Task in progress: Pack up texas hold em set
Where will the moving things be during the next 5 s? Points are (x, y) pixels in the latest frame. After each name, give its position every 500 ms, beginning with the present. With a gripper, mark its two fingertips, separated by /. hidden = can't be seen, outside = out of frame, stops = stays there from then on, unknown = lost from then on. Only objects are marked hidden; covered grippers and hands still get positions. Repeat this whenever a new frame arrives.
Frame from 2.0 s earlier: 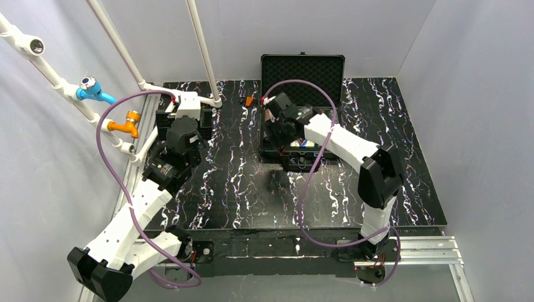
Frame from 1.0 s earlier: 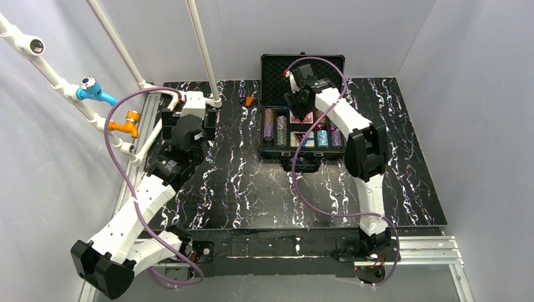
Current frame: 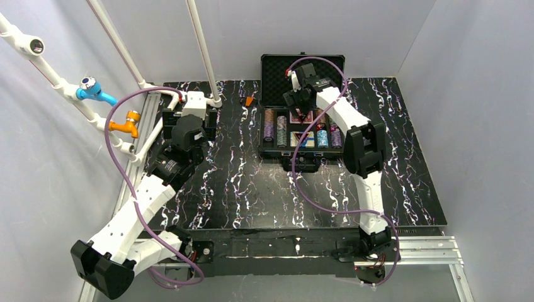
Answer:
left gripper: (166, 113)/(212, 112) (181, 119)/(219, 118) (210, 130)/(234, 131) (234, 137)/(247, 140) (242, 137)/(254, 138) (244, 137)/(255, 138) (248, 140)/(258, 142) (250, 140)/(260, 142) (252, 140)/(260, 142) (252, 141)/(261, 142) (249, 143)/(257, 144)
right gripper: (292, 113)/(308, 110) (302, 116)/(317, 115) (322, 125)/(334, 125) (340, 132)/(349, 134) (345, 135)/(354, 137) (345, 136)/(354, 138) (345, 136)/(354, 138) (345, 136)/(354, 139) (345, 137)/(354, 139) (343, 140)/(351, 143) (340, 150)/(348, 152)

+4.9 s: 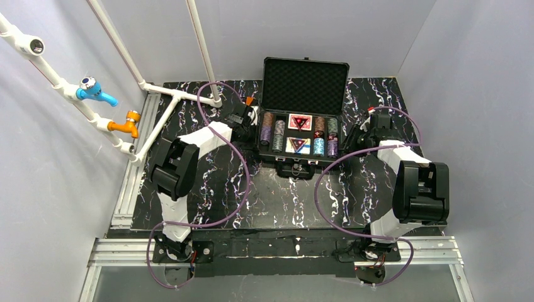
left gripper: (249, 143)/(257, 144) (249, 143)/(256, 145) (250, 140)/(257, 141) (250, 134)/(257, 136) (243, 128)/(252, 130) (234, 129)/(247, 132) (225, 126)/(239, 129) stops
right gripper: (340, 149)/(348, 152) (339, 151)/(346, 154) (339, 144)/(347, 148) (339, 125)/(350, 131) (339, 105)/(350, 111) (353, 96)/(362, 106) (357, 93)/(364, 102) (355, 88)/(360, 96) (352, 82)/(357, 90) (350, 79)/(355, 87) (350, 81)/(353, 88)

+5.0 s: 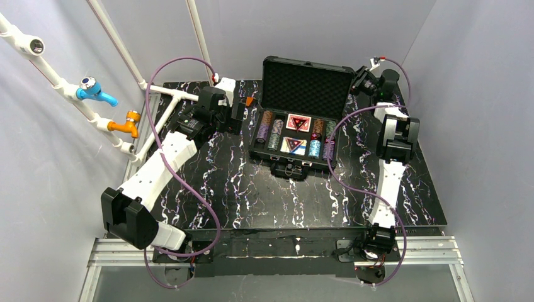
black poker case: (300, 116) (300, 117) (300, 118) (300, 121) (298, 129) (296, 140) stops
left gripper: (225, 127)/(239, 129) (225, 127)/(238, 129) (224, 127)/(237, 129) (223, 127)/(237, 129) (223, 127)/(236, 129) (223, 127)/(236, 129) (223, 127)/(236, 129) (228, 135)/(241, 138) (239, 152)/(250, 155) (245, 170)/(255, 172) (249, 178)/(260, 179)
right gripper: (350, 81)/(353, 88) (345, 75)/(350, 83) (342, 74)/(348, 83) (336, 76)/(343, 84) (329, 86)/(337, 92) (321, 96)/(332, 101) (312, 101)/(325, 106) (300, 116)/(314, 119) (299, 131)/(312, 133) (297, 139)/(310, 141) (294, 143)/(307, 144)

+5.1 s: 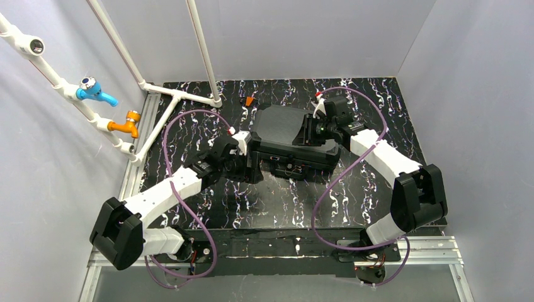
left gripper: (250, 180)/(261, 181) (256, 187)/(266, 186) (259, 192)/(268, 190) (262, 195)/(270, 193) (264, 194)/(272, 193) (267, 191)/(275, 189) (270, 186)/(278, 184) (272, 184)/(279, 181) (274, 181)/(280, 179) (275, 179)/(282, 176) (276, 176)/(283, 174)
right gripper: (293, 143)/(306, 145) (294, 146)/(306, 148) (295, 156)/(306, 158) (291, 154)/(303, 155) (287, 145)/(300, 147) stops

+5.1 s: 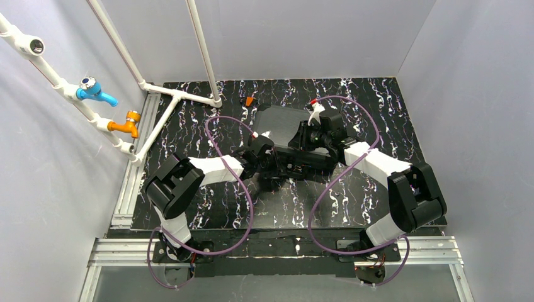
left gripper: (276, 176)/(283, 174) (278, 170)/(284, 167) (279, 165)/(286, 162) (281, 161)/(288, 159) (282, 159)/(289, 156) (276, 161)/(283, 158) (272, 165)/(279, 162) (272, 171)/(279, 168) (274, 175)/(281, 172) (277, 175)/(283, 172) (280, 174)/(286, 170)

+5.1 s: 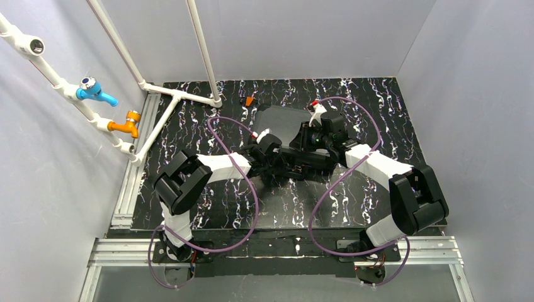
left gripper: (280, 174)/(286, 170) (281, 173)/(287, 169) (281, 173)/(287, 170) (275, 177)/(282, 174) (262, 177)/(270, 173) (245, 175)/(257, 172) (215, 164)/(240, 162) (182, 142)/(227, 142) (173, 131)/(223, 136) (171, 134)/(220, 140) (167, 135)/(217, 140)
right gripper: (290, 146)/(301, 148) (290, 146)/(301, 148) (290, 146)/(301, 148) (290, 146)/(301, 148) (291, 146)/(303, 148) (294, 147)/(306, 149) (298, 147)/(310, 148) (300, 140)/(316, 142) (304, 127)/(327, 132) (315, 132)/(336, 141) (318, 132)/(338, 143)

